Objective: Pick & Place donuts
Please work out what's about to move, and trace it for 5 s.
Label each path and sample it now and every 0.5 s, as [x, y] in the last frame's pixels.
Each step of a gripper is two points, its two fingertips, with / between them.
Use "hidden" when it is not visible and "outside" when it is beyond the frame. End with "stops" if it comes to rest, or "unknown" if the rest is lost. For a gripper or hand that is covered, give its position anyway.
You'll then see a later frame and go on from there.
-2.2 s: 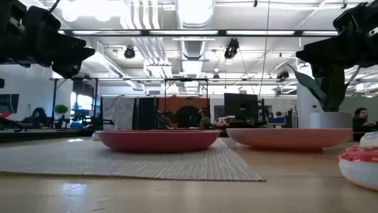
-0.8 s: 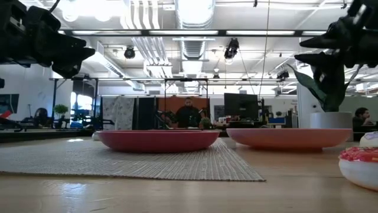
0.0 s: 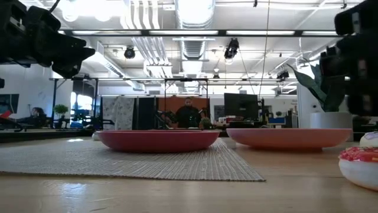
chocolate frosted donut: hidden hidden hidden hidden hidden [309, 125] [314, 127] [322, 131] [327, 133] stops
purple frosted donut: [377, 143] [377, 143] [377, 143] [374, 143] [367, 144] [357, 145] [353, 146] [353, 146] [353, 146] [353, 146] [349, 146]
robot's left gripper: [90, 55]/[83, 49] [90, 55]/[83, 49] [90, 55]/[83, 49] [90, 55]/[83, 49] [90, 55]/[83, 49] [90, 55]/[83, 49] [90, 55]/[83, 49] [90, 55]/[83, 49] [95, 56]/[90, 51] [94, 59]/[93, 48] [94, 59]/[93, 48]
robot's right gripper: [339, 77]/[343, 93] outside outside outside outside [312, 121]/[313, 121] [313, 127]/[316, 130] [323, 105]/[320, 111] [323, 81]/[324, 93] [341, 76]/[343, 91] outside

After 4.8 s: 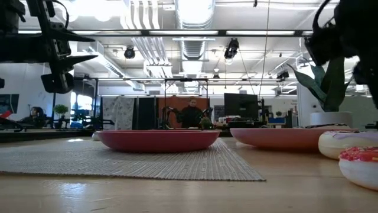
purple frosted donut: [353, 146] [343, 147] [339, 147] [342, 147] [321, 138] [295, 127] [279, 123] [279, 129] [280, 133] stops
robot's left gripper: [94, 59]/[93, 48] [94, 59]/[93, 48] [94, 59]/[93, 48] [94, 59]/[93, 48] [94, 59]/[93, 48] [96, 62]/[96, 52] [97, 62]/[96, 52] [97, 63]/[97, 53] [94, 56]/[95, 47] [31, 52]/[28, 47] outside
robot's right gripper: outside outside [352, 121]/[376, 135] [357, 148]/outside outside [286, 103]/[287, 103] [284, 122]/[287, 123] [279, 117]/[287, 119] [269, 97]/[273, 99] [264, 91]/[269, 94] [266, 91]/[271, 94]

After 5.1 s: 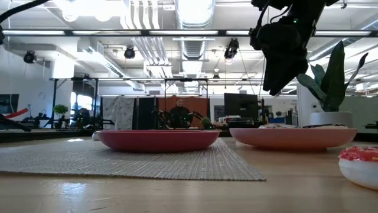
pink frosted donut: hidden hidden hidden hidden hidden hidden hidden [160, 53] [186, 49] [212, 47] [227, 60]
robot's left gripper: outside outside outside outside outside outside outside [120, 73]/[120, 73] [186, 42]/[186, 42] [211, 47]/[211, 47] [210, 49]/[211, 47]
robot's right gripper: [266, 91]/[271, 94] [266, 91]/[272, 95] [266, 91]/[273, 95] [269, 94]/[272, 96] [266, 95]/[270, 96] [266, 95]/[270, 97] [266, 78]/[269, 82] [258, 56]/[262, 72] [220, 32]/[227, 52] [220, 31]/[227, 52] [226, 37]/[230, 51]

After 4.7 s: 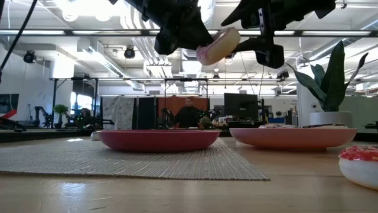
chocolate frosted donut: [325, 133] [325, 133] [325, 133] [325, 133] [327, 133] [322, 133] [318, 134] stops
pink frosted donut: [218, 46] [233, 69] [247, 91] [262, 114] [272, 121] [273, 123] [271, 120] [272, 120] [273, 123] stops
robot's left gripper: [211, 48]/[211, 48] [210, 51]/[213, 45] [181, 66]/[189, 57] [168, 72]/[175, 65] [152, 78]/[159, 72] [148, 63]/[156, 56] [117, 68]/[126, 62] [100, 85]/[110, 78] [101, 84]/[112, 77] [88, 97]/[99, 93] [95, 121]/[104, 118]
robot's right gripper: [223, 29]/[229, 51] [226, 42]/[228, 48] [263, 82]/[264, 82] [267, 106]/[267, 107] [276, 113]/[282, 119] [276, 114]/[281, 119] [280, 112]/[284, 116] [280, 106]/[284, 112] [284, 110]/[290, 115] [263, 82]/[266, 88] [264, 79]/[267, 85]

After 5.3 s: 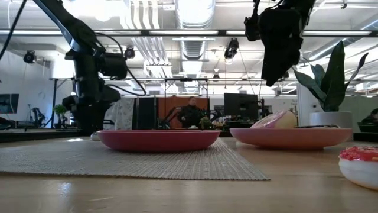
small white donut: [100, 136] [104, 136] [122, 119] [137, 108] hidden hidden hidden hidden hidden hidden hidden
small red sprinkled donut: [370, 168] [370, 168] [370, 168] [370, 168] [370, 168] [370, 168] [370, 168] [353, 161] [271, 125] [181, 107] hidden
robot's left gripper: [92, 131]/[99, 131] [103, 131]/[103, 131] [122, 101]/[122, 101] [130, 117]/[130, 117] [126, 115]/[133, 109] [128, 86]/[133, 77] [124, 85]/[128, 76] [123, 86]/[127, 77] [110, 83]/[114, 75] [100, 74]/[104, 67] [91, 79]/[96, 72]
robot's right gripper: [264, 80]/[268, 85] [264, 80]/[267, 85] [264, 81]/[268, 86] [265, 80]/[268, 86] [289, 67]/[284, 79] [358, 74]/[324, 98] outside/[330, 140] [376, 169]/[337, 169] [246, 109]/[246, 109] [176, 116]/[176, 118] [190, 104]/[193, 104]

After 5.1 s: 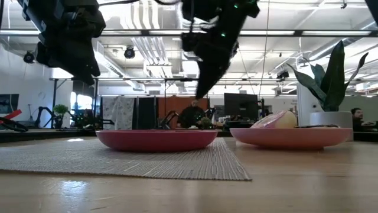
robot's left gripper: [92, 78]/[97, 72] [98, 76]/[103, 70] [99, 76]/[105, 69] [101, 75]/[107, 68] [100, 76]/[106, 69] [99, 77]/[105, 71] [127, 39]/[133, 30] outside outside outside outside
robot's right gripper: [201, 98]/[203, 97] [243, 117]/[250, 117] [252, 110]/[258, 107] [262, 127]/[268, 124] [267, 135]/[271, 133] [260, 135]/[260, 135] [207, 55]/[207, 55] outside outside outside outside

